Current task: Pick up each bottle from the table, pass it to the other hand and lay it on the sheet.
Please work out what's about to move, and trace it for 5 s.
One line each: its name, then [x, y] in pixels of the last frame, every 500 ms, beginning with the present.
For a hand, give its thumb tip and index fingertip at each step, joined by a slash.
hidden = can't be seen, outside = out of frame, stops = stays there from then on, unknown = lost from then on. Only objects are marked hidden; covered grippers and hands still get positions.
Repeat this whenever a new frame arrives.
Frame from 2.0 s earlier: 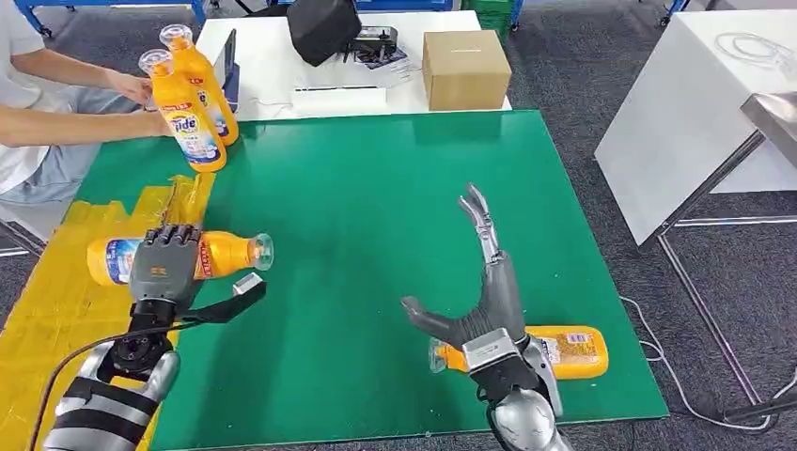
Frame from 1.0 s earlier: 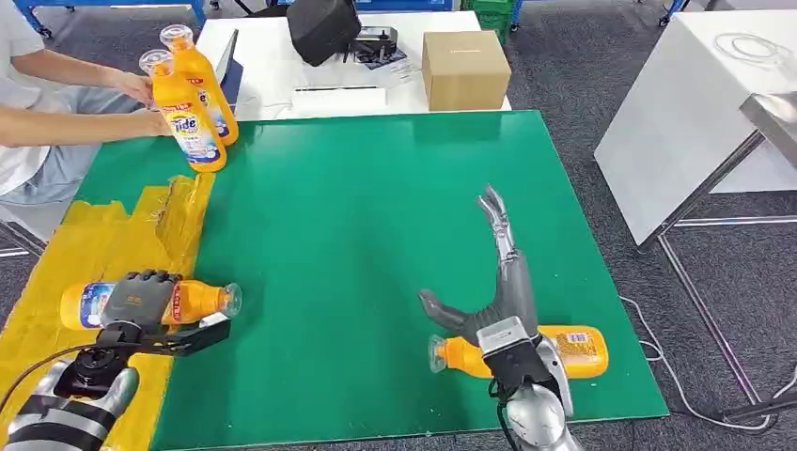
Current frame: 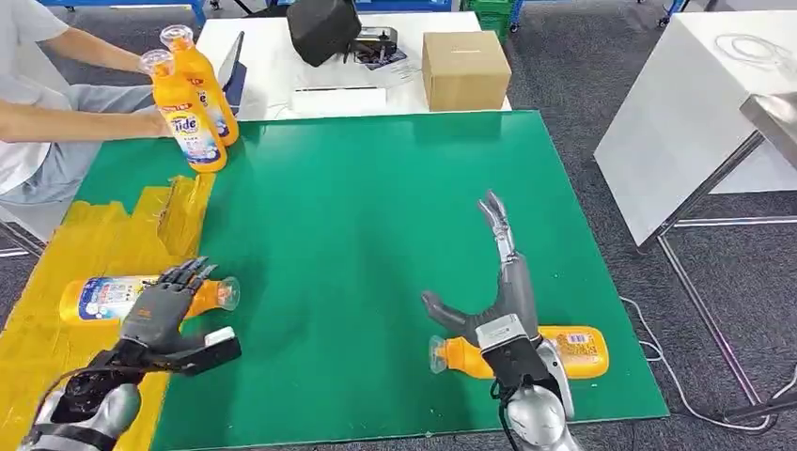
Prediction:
orange detergent bottle: [147, 297] [147, 297] [147, 297] [120, 261] [92, 151] [151, 100] [149, 103] [146, 107] stops
orange detergent bottle: [522, 353] [522, 353] [522, 353] [522, 353] [522, 353] [522, 352] [520, 348] [519, 345] [499, 333] [452, 310] [404, 287]
left robot hand: [199, 334]/[215, 265] [228, 329]/[178, 252] [232, 329]/[172, 243] [251, 323]/[195, 235] [256, 321]/[200, 231] [258, 320]/[202, 230] [261, 321]/[208, 230] [264, 321]/[214, 230] [274, 322]/[230, 233] [297, 325]/[261, 240] [320, 327]/[293, 246]
right robot hand: [423, 294]/[479, 202] [410, 324]/[450, 229] [426, 389]/[425, 301] [475, 403]/[473, 323] [504, 389]/[508, 313] [514, 384]/[524, 314] [517, 380]/[527, 317] [520, 375]/[530, 319] [504, 365]/[514, 311] [460, 345]/[471, 288] [415, 325]/[428, 264]
human hand on the left: [174, 115]/[189, 126] [172, 113]/[187, 125] [108, 249]/[83, 274] [106, 223]/[82, 268] [129, 146]/[149, 173] [160, 147]/[182, 162] [163, 149]/[184, 162] [165, 150]/[187, 163] [167, 151]/[188, 163] outside outside

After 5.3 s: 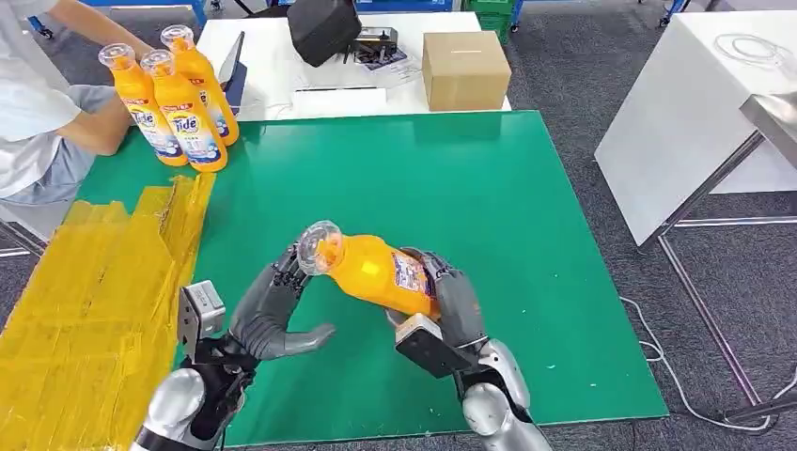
orange detergent bottle: [376, 273] [339, 275] [315, 267] [303, 262] [303, 257] [305, 260] [304, 263] [306, 267] [308, 268] [271, 269] [180, 267]
left robot hand: [334, 329]/[311, 250] [344, 318]/[327, 227] [345, 311]/[334, 217] [336, 308]/[334, 209] [329, 301]/[323, 199] [326, 298]/[314, 193] [325, 295]/[315, 194] [327, 293]/[318, 210] [328, 289]/[319, 226] [297, 287]/[290, 226] [222, 289]/[225, 232]
right robot hand: [389, 313]/[402, 250] [357, 319]/[364, 252] [340, 322]/[339, 246] [329, 320]/[329, 240] [323, 315]/[327, 239] [320, 313]/[330, 247] [318, 315]/[329, 251] [317, 317]/[330, 255] [319, 319]/[335, 251] [347, 319]/[378, 239] [414, 313]/[476, 224]

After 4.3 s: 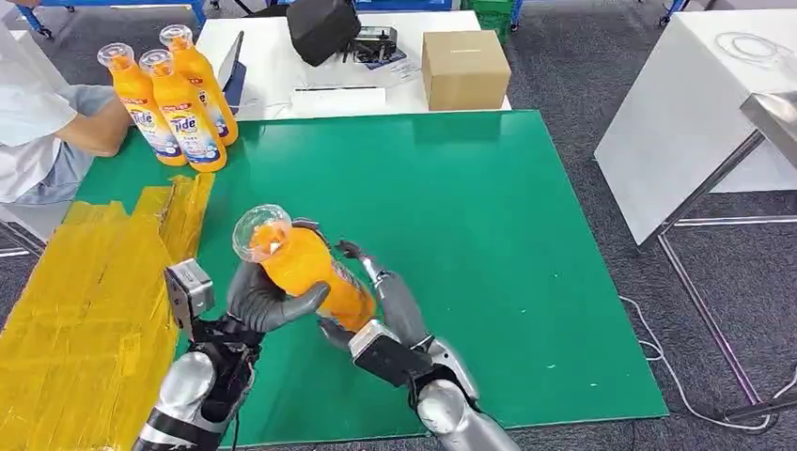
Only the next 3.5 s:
orange detergent bottle: [308, 269] [216, 268] [142, 276] [144, 298] [156, 296] stops
left robot hand: [327, 287]/[316, 224] [252, 289]/[251, 230] [189, 299]/[198, 244] [185, 321]/[199, 267] [199, 318]/[207, 259] [232, 319]/[222, 251] [266, 320]/[238, 244] [286, 320]/[247, 239]
right robot hand: [320, 321]/[339, 245] [387, 315]/[437, 230] [445, 310]/[519, 218] [454, 308]/[527, 218] [451, 306]/[521, 220] [452, 313]/[518, 234] [454, 319]/[515, 249] [455, 323]/[513, 258]

